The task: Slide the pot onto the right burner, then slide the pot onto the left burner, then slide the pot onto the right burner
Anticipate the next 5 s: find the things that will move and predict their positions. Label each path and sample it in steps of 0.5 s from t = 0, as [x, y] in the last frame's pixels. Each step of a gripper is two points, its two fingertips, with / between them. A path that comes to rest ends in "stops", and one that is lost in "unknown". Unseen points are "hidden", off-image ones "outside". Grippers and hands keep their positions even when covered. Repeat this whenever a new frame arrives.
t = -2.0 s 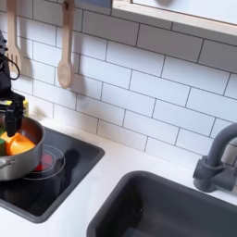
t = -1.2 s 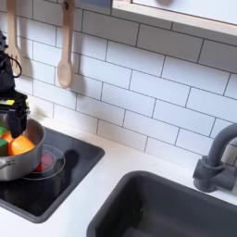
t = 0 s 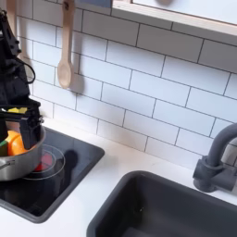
steel pot with toys: [10, 148] [10, 148] [10, 148] [10, 148] [10, 148] [9, 148] [4, 146] [2, 145] [1, 143] [1, 140] [0, 136]
gripper: [2, 136]/[30, 139] [6, 141]/[33, 147] [7, 142]/[34, 150] [8, 142]/[34, 150] [7, 148]/[33, 156] [7, 150]/[32, 158] [17, 153]/[24, 155] [21, 152]/[21, 153] [21, 151]/[22, 152] [17, 146]/[18, 146] [13, 140]/[14, 141]

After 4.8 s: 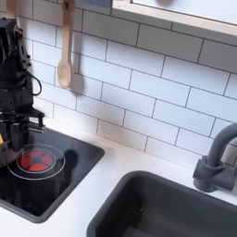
steel pot with toys: [0, 138] [0, 133] [0, 129] [0, 129] [0, 133] [0, 136] [1, 139] [10, 142] [20, 145] [28, 149] [33, 150]
gripper: [14, 142]/[15, 143] [9, 136]/[10, 136] [1, 130]/[2, 130] outside/[1, 130] [5, 139]/[6, 139] [14, 144]/[14, 144] [22, 146]/[23, 146] [40, 149]/[41, 149] [50, 152]/[50, 153] [60, 156]/[62, 156] [55, 157]/[72, 162]

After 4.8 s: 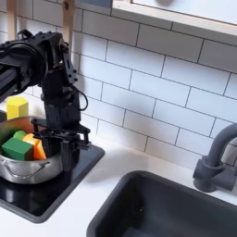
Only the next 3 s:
gripper: [58, 159]/[68, 161] [51, 153]/[76, 159] [46, 140]/[71, 147] [41, 137]/[67, 146] [41, 142]/[67, 153] [29, 155]/[56, 166] [17, 156]/[44, 167]

